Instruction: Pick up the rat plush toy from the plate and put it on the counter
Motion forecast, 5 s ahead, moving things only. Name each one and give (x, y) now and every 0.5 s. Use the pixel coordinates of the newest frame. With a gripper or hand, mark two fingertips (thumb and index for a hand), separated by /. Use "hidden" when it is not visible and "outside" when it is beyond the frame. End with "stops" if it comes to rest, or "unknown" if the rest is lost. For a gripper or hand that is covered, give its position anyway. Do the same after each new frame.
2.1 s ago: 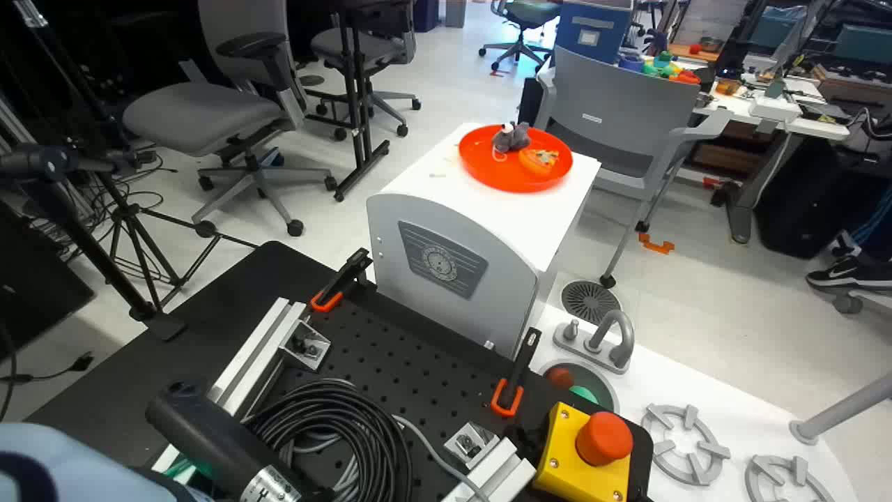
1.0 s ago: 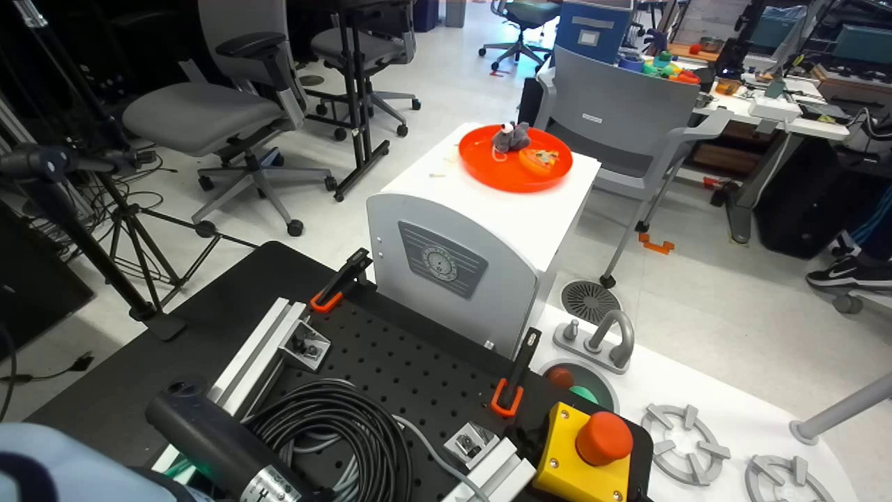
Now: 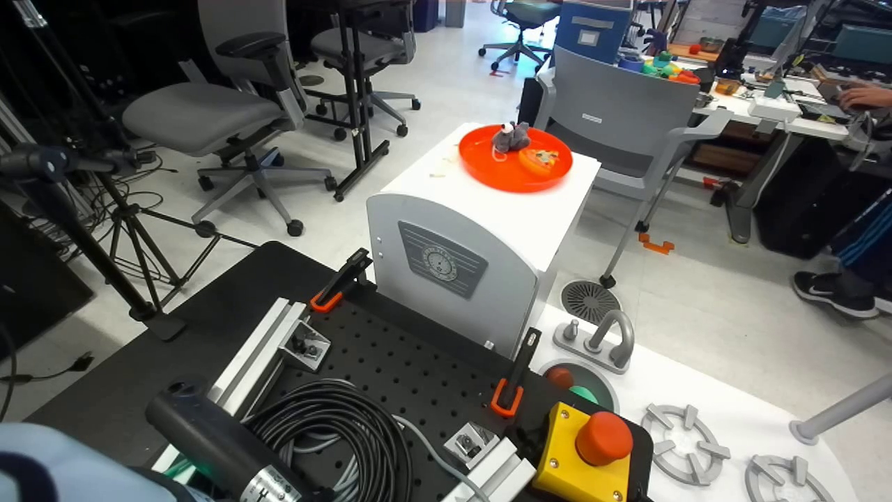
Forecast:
human hand on the right: (845, 105)/(838, 98) (826, 93)/(817, 87) (806, 91)/(797, 85) (802, 91)/(793, 85) (801, 91)/(793, 85) (801, 91)/(793, 85) (801, 91)/(793, 85) (813, 85)/(804, 78) (822, 79)/(813, 72) outside outside
gripper: outside outside outside outside outside outside outside outside outside outside (642, 53)/(569, 40)

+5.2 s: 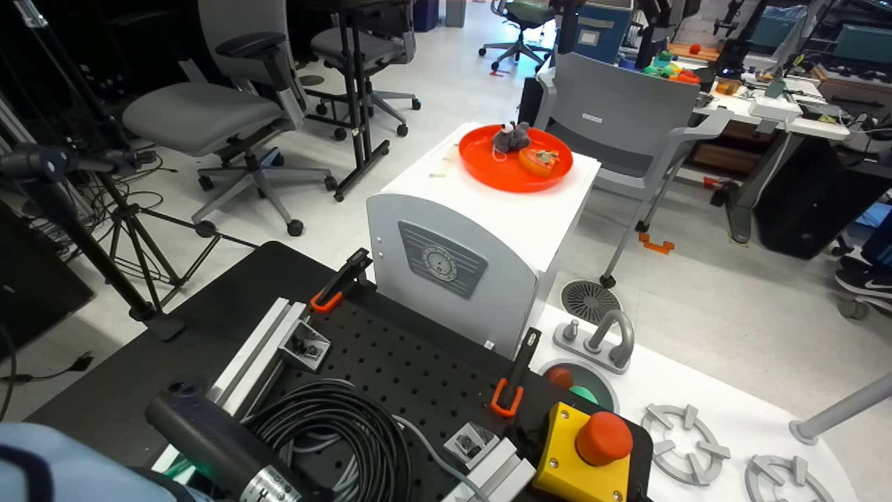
gripper: (640, 67)/(569, 55) (635, 67)/(564, 55) (617, 67)/(541, 55) (617, 64)/(543, 52) (593, 57)/(534, 35) (588, 48)/(539, 19) (571, 75)/(523, 49) (568, 82)/(519, 58) (571, 82)/(522, 59) (574, 87)/(526, 65) (565, 84)/(518, 62)

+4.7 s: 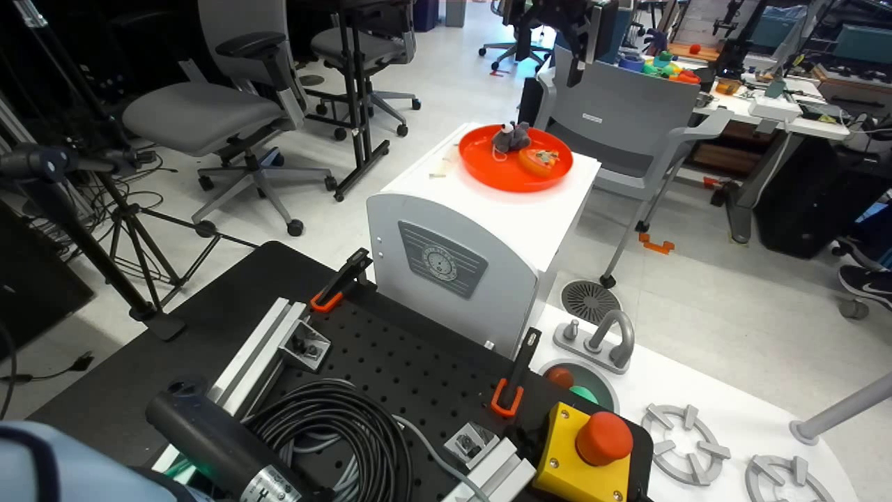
gripper: (571, 84)/(524, 62) (560, 86)/(514, 65) (551, 106)/(504, 85) (546, 119)/(498, 99) (546, 120)/(497, 100) (563, 119)/(513, 102) (553, 129)/(508, 114) (545, 122)/(502, 106) (540, 127)/(498, 110) (535, 141)/(493, 125) (530, 148)/(496, 137)

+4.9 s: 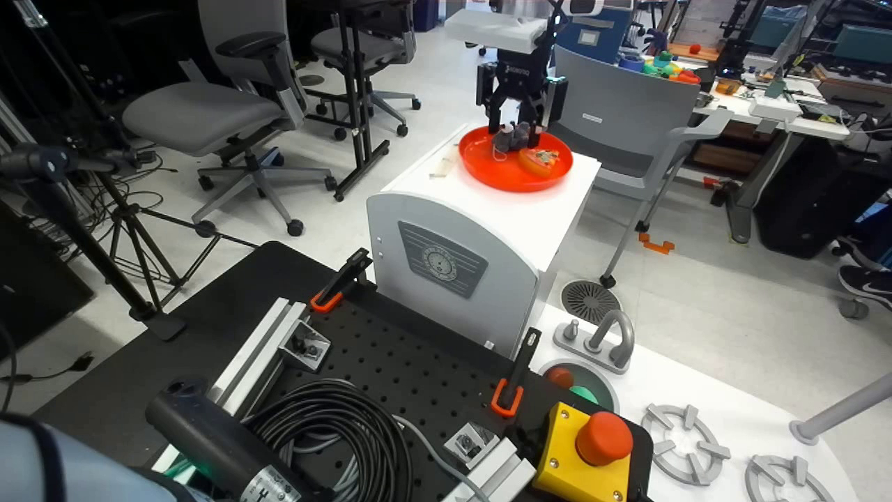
gray rat plush toy: (511, 138) (516, 138) (521, 138) (530, 135) (553, 121) (576, 108) (597, 106) (613, 136) (601, 195) (575, 267) (549, 339)
gripper: (531, 147)/(495, 135) (520, 148)/(507, 144) (517, 145)/(512, 143) (520, 139)/(516, 138) (537, 119)/(533, 117) (559, 97)/(555, 95) (583, 109)/(580, 105) (598, 136)/(595, 132) (604, 168)/(602, 164) (606, 179)/(599, 165) (615, 184)/(598, 151)

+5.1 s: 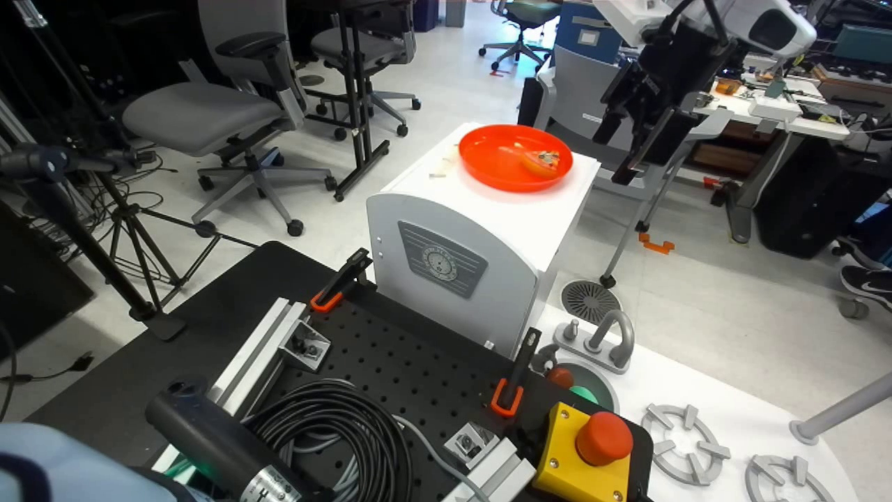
gripper: (617, 183)/(598, 147) (615, 177)/(595, 141) (604, 158)/(575, 125) (601, 134)/(554, 110) (587, 105)/(535, 83) stops

